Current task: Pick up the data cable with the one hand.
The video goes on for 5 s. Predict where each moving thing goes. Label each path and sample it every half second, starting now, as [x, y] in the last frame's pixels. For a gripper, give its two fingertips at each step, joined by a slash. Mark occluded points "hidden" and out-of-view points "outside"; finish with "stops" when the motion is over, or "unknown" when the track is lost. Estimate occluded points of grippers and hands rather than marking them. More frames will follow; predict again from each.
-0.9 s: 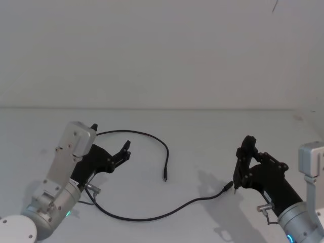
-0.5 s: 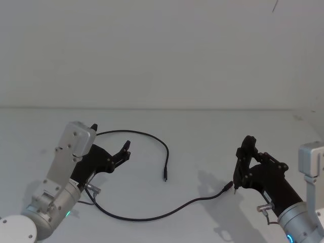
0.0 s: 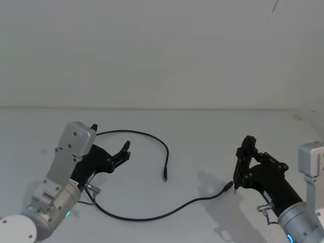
black test pen: [243, 162] [243, 162] [243, 162] [243, 162] [243, 162] [243, 162] [243, 162] [243, 162] [243, 162] [243, 161] [245, 155]
robot's left gripper: [97, 124]/[129, 141] [100, 125]/[131, 143] [111, 132]/[139, 153] [129, 148]/[153, 172] [153, 167]/[175, 191] [170, 171]/[193, 196] [180, 176]/[204, 199] [184, 181]/[208, 203] [190, 186]/[205, 200] [195, 192]/[199, 195] [196, 193]/[197, 194]

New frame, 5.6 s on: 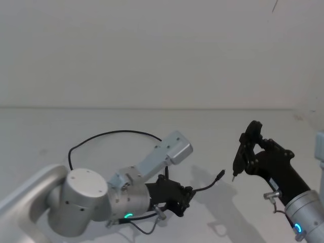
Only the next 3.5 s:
black test pen: [246, 148] [247, 139] [249, 130] [248, 128] [247, 132] [244, 134] [241, 135] [239, 135]
robot's left gripper: [193, 190]/[195, 191] [177, 182]/[178, 184] [174, 184]/[175, 187] [175, 187]/[176, 189] stops
robot's right gripper: [245, 133]/[254, 130] [249, 123]/[258, 121] [251, 112]/[260, 111] [249, 110]/[258, 109] [247, 115]/[256, 113] [242, 118]/[252, 116] [239, 119]/[249, 117] [236, 120]/[246, 118]

